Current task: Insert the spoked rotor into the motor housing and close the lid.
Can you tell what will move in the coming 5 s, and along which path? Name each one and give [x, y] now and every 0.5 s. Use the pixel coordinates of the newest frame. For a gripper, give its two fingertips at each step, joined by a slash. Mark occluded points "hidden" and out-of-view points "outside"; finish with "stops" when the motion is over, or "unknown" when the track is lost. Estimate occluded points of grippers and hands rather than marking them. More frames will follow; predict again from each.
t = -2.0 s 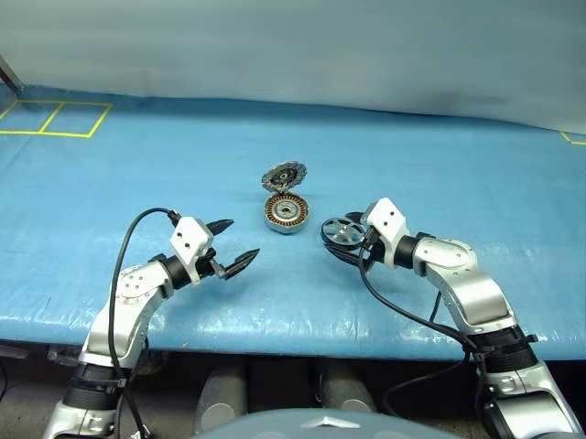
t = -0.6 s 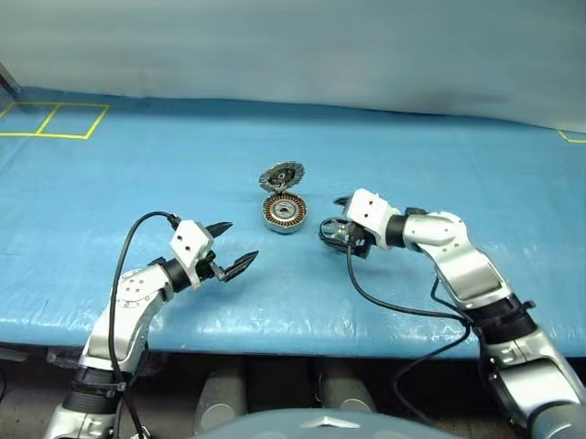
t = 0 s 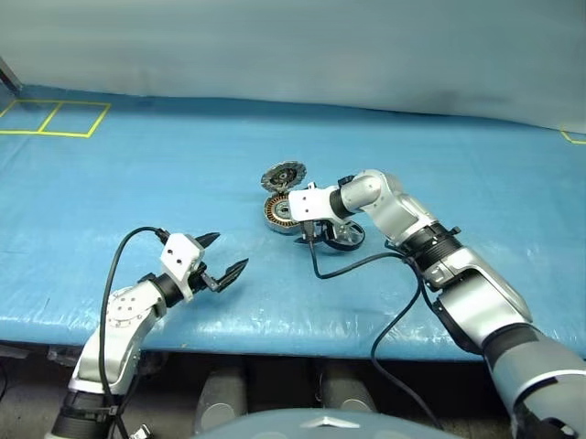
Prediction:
motor housing with copper coils: [285, 213] [285, 213] [287, 217] [296, 237] [295, 247] [290, 251] stops
round metal motor lid: [283, 177] [283, 177] [289, 179] [306, 198] [305, 210] [296, 215] stops
left gripper: [220, 233]/[248, 259] [218, 234]/[247, 258] [216, 233]/[246, 258] [218, 232]/[247, 256] [217, 233]/[246, 258] [216, 235]/[245, 260] [215, 237]/[244, 262] [214, 241]/[238, 268] [212, 245]/[234, 272] [216, 253]/[232, 272] [220, 260]/[229, 272]
right gripper: [299, 198]/[294, 241] [292, 207]/[294, 241] [294, 216]/[293, 238] [303, 236]/[297, 258] [301, 246]/[293, 273] [295, 250]/[285, 285] [287, 249]/[275, 291] [300, 240]/[284, 280] [310, 232]/[293, 272] stops

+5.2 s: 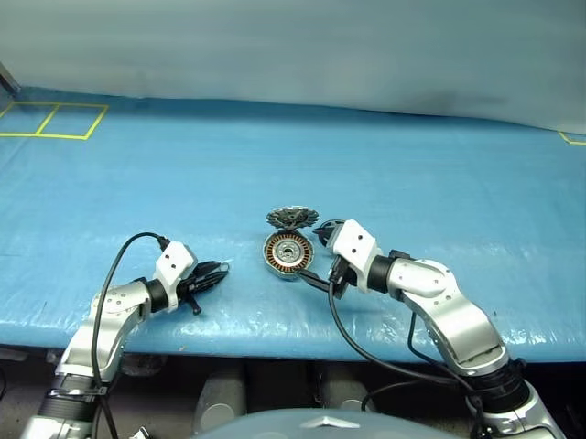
small metal washer: [224, 266] [246, 260] [271, 252] [283, 250] [286, 250] stops
left gripper: [222, 263]/[228, 272] [242, 256]/[248, 265] [267, 247]/[272, 258] [280, 242]/[284, 257] [283, 239]/[288, 260] [287, 241]/[291, 257] [291, 245]/[292, 250] stops
right gripper: [312, 230]/[297, 272] [320, 238]/[302, 277] [328, 246]/[307, 283] [330, 250]/[309, 285] [327, 251]/[307, 287] [325, 251]/[305, 286] [325, 251]/[305, 286] [326, 250]/[305, 285] [324, 249]/[304, 285] [324, 248]/[304, 283] [325, 246]/[304, 280]

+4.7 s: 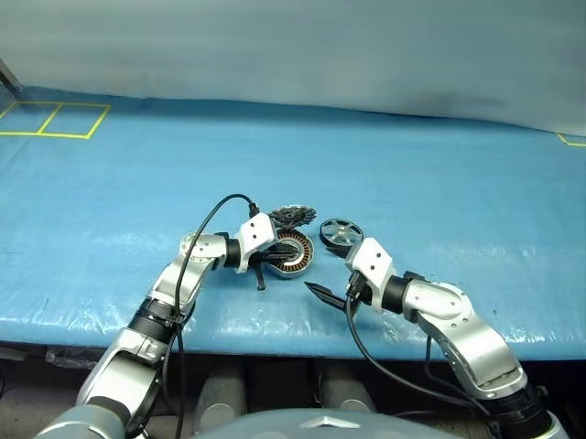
left gripper: [297, 250]/[298, 255] [291, 246]/[292, 250] [285, 241]/[286, 245] [287, 242]/[288, 245] [289, 243]/[290, 247] [291, 243]/[292, 247] [298, 244]/[299, 248] [294, 246]/[295, 250] [284, 235]/[285, 238] [270, 240]/[271, 244] [266, 248]/[266, 251]
right gripper: [325, 248]/[305, 282] [324, 245]/[304, 279] [323, 241]/[303, 276] [323, 241]/[303, 276] [323, 241]/[303, 276] [323, 241]/[303, 276] [323, 241]/[303, 276] [323, 242]/[303, 276] [326, 238]/[304, 271] [341, 229]/[315, 257] [357, 226]/[330, 246]

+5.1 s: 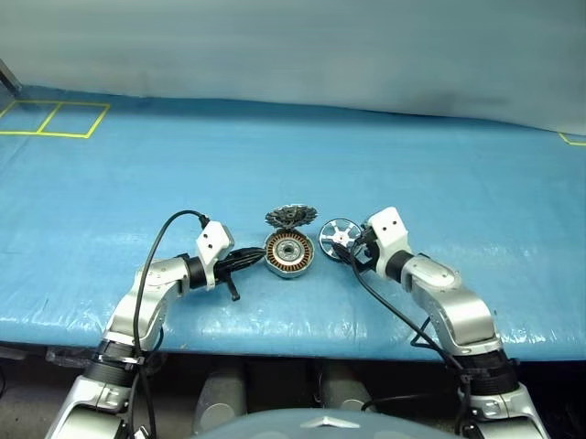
spoked rotor: [341, 240] [348, 235] [348, 235] [348, 234] [349, 234] [342, 231] [324, 240] [307, 245] [296, 247] [291, 245] [289, 244]
right gripper: [361, 226]/[332, 244] [362, 232]/[341, 241] [354, 237]/[336, 244] [353, 235]/[342, 240] [353, 236]/[345, 240] [351, 226]/[339, 234] [335, 233]/[324, 242] [316, 237]/[306, 247] [305, 238]/[296, 250] [298, 236]/[288, 248] [297, 235]/[287, 248]

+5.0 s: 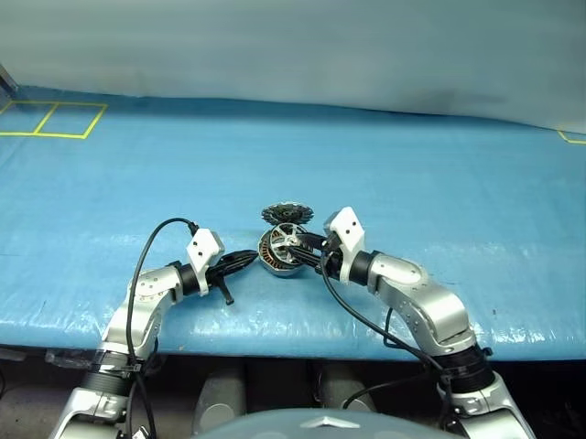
spoked rotor: [289, 244] [294, 245] [299, 245] [305, 246] [307, 246] [306, 247] [305, 247] [304, 247] [302, 248] [307, 243] [303, 248]
right gripper: [297, 235]/[287, 248] [293, 233]/[284, 242] [296, 230]/[286, 239] [310, 215]/[302, 224] [339, 211]/[332, 212] [335, 218]/[331, 219] [318, 231]/[315, 232] [306, 240]/[303, 242] [310, 242]/[308, 245] [316, 239]/[314, 242] [311, 241]/[307, 246]

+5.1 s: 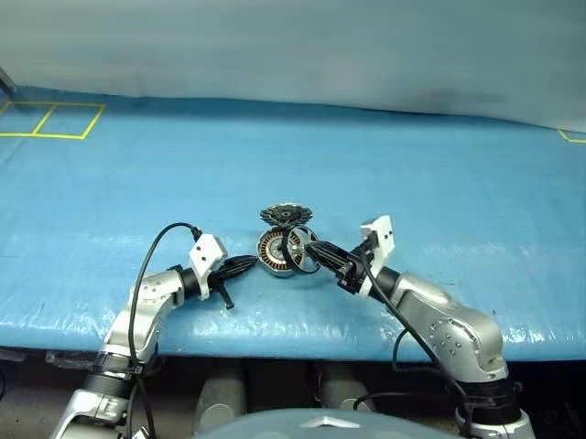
round metal motor lid: [287, 215] [287, 215] [287, 215] [287, 215] [287, 215] [287, 215] [287, 215] [288, 220] [284, 240] [283, 248] [285, 248]
spoked rotor: [301, 250] [284, 240] [285, 244] [285, 245] [283, 248] [283, 248] [283, 248] [285, 248] [283, 249] hidden hidden
right gripper: [309, 242]/[305, 247] [290, 231]/[287, 237] [290, 234]/[286, 240] [289, 236]/[285, 241] [290, 235]/[284, 245] [314, 230]/[309, 236] [325, 216]/[322, 219] [295, 185]/[291, 188] [283, 224]/[279, 227] [281, 234]/[272, 243] [291, 228]/[266, 254]

